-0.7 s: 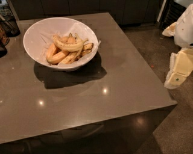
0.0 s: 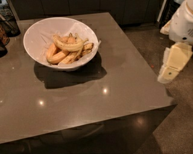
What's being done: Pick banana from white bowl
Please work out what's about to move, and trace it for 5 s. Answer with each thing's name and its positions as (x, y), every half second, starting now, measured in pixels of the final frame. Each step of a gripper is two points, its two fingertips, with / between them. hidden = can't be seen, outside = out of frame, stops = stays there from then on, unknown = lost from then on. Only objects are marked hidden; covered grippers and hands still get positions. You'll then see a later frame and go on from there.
robot gripper with cream fingers: (162, 81)/(161, 31) (142, 67)/(145, 23) (130, 60)/(135, 19) (118, 56)/(123, 17) (96, 51)/(101, 14) (87, 50)/(91, 16) (77, 50)/(82, 19) (71, 50)/(75, 22) (69, 53)/(74, 27) (68, 55)/(74, 32) (71, 55)/(74, 38)

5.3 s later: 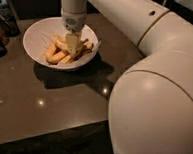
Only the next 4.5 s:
brown-speckled yellow banana: (69, 45) (68, 43) (70, 41) (72, 40) (74, 38) (73, 36) (78, 35) (84, 37) (86, 39) (86, 47)
robot gripper with cream fingers: (73, 54)/(75, 42) (73, 51)/(75, 41) (74, 49)/(76, 40) (76, 48)/(77, 39) (78, 48)/(79, 38) (76, 45)/(77, 36) (83, 45)/(84, 35) (91, 48)/(91, 37) (93, 51)/(93, 40) (94, 60)/(93, 47)

